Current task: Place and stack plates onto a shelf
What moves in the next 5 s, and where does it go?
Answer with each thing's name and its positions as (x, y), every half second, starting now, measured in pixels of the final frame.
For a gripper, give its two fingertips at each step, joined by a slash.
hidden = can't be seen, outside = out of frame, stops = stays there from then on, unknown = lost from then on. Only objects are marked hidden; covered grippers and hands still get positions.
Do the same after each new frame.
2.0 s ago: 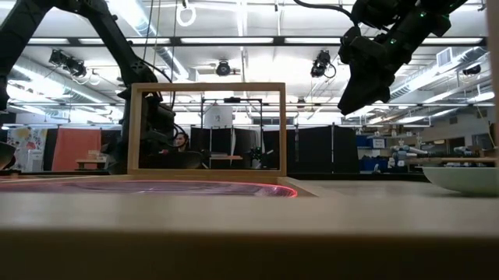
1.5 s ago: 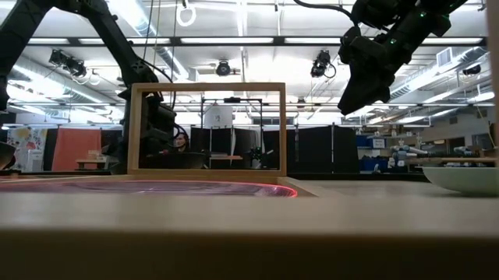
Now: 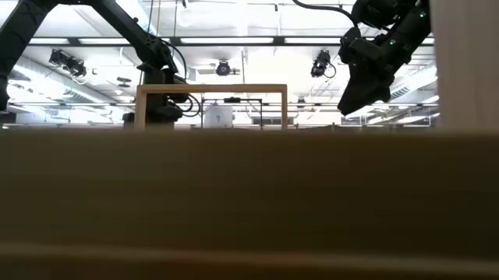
black plate: hidden (158, 158) (154, 157) (156, 155) (161, 132) (169, 88) (178, 39) (166, 7) (168, 0) (175, 11) (172, 55)
wooden shelf: (253, 191) (269, 198) (253, 208) (235, 216) (231, 218) stops
translucent pink plate: hidden (133, 181) (126, 193) (139, 192) stops
robot's left gripper: (148, 147)/(149, 147) (136, 145)/(137, 145) (137, 144)/(137, 144) (142, 143)/(143, 143) (143, 122)/(144, 122) (149, 90)/(149, 90) (156, 57)/(156, 56) (146, 24)/(147, 23) (115, 3)/(116, 2) (101, 9)/(102, 8) (108, 55)/(110, 55)

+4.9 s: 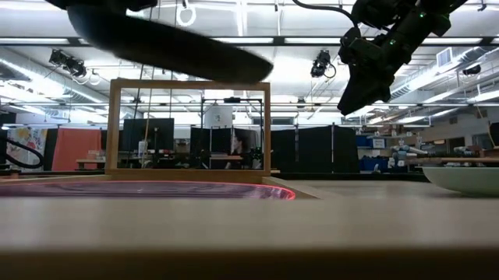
black plate: (169, 45) (182, 96) (180, 132) (180, 145) (177, 151) (170, 170) stops
robot's left gripper: (107, 47)/(109, 46) (118, 76)/(121, 76) (119, 103)/(121, 103) (113, 120)/(115, 120) (111, 120)/(119, 122) (109, 120)/(124, 123) (109, 119)/(130, 123) (122, 98)/(135, 97) (190, 23)/(187, 7) (219, 49)/(216, 41) (229, 47)/(227, 37)
robot's right gripper: (338, 110)/(342, 115) (338, 110)/(342, 115) (338, 109)/(342, 115) (338, 110)/(342, 115) (338, 110)/(342, 115) (338, 110)/(342, 115) (338, 110)/(342, 115) (350, 117)/(352, 121) (356, 83)/(356, 93) (396, 43)/(392, 60) (459, 99)/(461, 107)

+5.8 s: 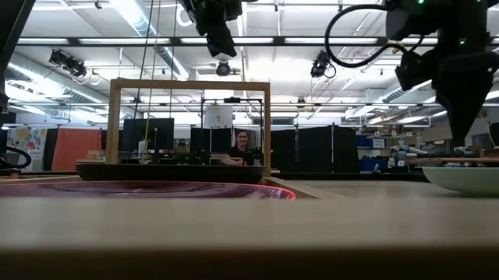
robot's right gripper: (462, 139)/(460, 140) (462, 156)/(453, 157) (468, 170)/(453, 170) (457, 173)/(443, 173) (457, 174)/(444, 174) (466, 181)/(452, 181) (475, 184)/(459, 184) (471, 176)/(456, 177) (453, 177)/(439, 176) (468, 185)/(452, 186) (470, 188)/(458, 188)

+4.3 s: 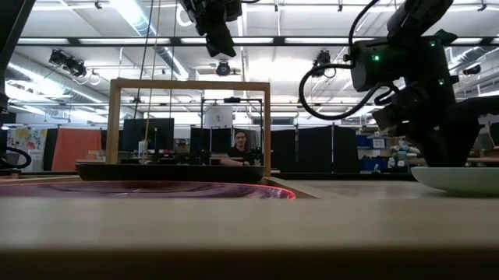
translucent green plate: hidden hidden hidden hidden (468, 147) (432, 110) (347, 60) (257, 37) (207, 47) (191, 55) (172, 69)
robot's left gripper: (235, 53)/(233, 44) (235, 53)/(233, 44) (235, 53)/(233, 44) (235, 53)/(233, 44) (231, 48)/(229, 39) (181, 11)/(177, 0) (127, 8)/outside (95, 8)/outside stops
robot's right gripper: (458, 179)/(443, 179) (472, 188)/(456, 189) (466, 188)/(465, 188) (465, 170)/(465, 170) (461, 139)/(460, 139) (417, 99)/(417, 100) (346, 64)/(346, 64) (289, 50)/(289, 50) (251, 79)/(251, 79) (220, 78)/(220, 79) (212, 85)/(212, 85)

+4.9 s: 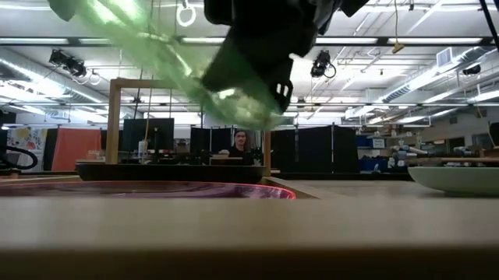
translucent green plate: (178, 62) (147, 95) (145, 113) (149, 138) (151, 178) (147, 189) stops
robot's left gripper: (95, 7)/outside (94, 7)/outside (95, 7)/outside (95, 7)/outside (94, 7)/outside (94, 7)/outside (94, 7)/outside (61, 25)/(53, 8) (70, 19)/(63, 1) (110, 3)/outside (88, 21)/(72, 2)
robot's right gripper: (211, 85)/(211, 86) (221, 98)/(221, 99) (232, 119)/(232, 122) (226, 115)/(227, 122) (216, 96)/(219, 122) (213, 95)/(218, 126) (219, 87)/(221, 122) (260, 37)/(254, 73) (304, 38)/(297, 56) (297, 60)/(293, 71) (303, 69)/(299, 79)

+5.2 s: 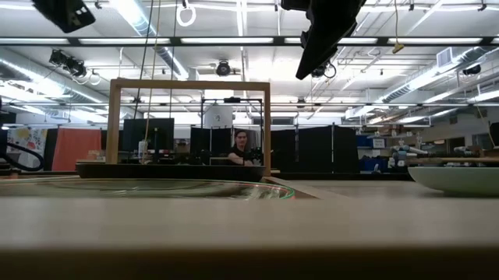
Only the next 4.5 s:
black plate: (171, 173) (171, 173) (171, 173) (171, 173) (171, 173) (173, 173) (184, 172) stops
translucent pink plate: (142, 191) (142, 191) (142, 191) (142, 191) (142, 191) (150, 191) (181, 189) stops
translucent green plate: (147, 189) (147, 189) (147, 189) (147, 189) (147, 189) (154, 189) (184, 187) stops
dark round plate: hidden hidden hidden hidden hidden hidden hidden hidden (31, 20) (77, 23)
robot's left gripper: (67, 29)/(49, 10) (31, 48)/(1, 34) (18, 79)/outside outside outside outside outside outside outside (137, 57)/(136, 56)
robot's right gripper: (303, 69)/(299, 79) (304, 69)/(300, 78) (336, 59)/(324, 71) (352, 49)/(333, 62) (352, 49)/(333, 62) (352, 49)/(334, 62) (352, 49)/(334, 62) (356, 52)/(337, 64) (377, 60)/(356, 72) (391, 51)/(367, 65)

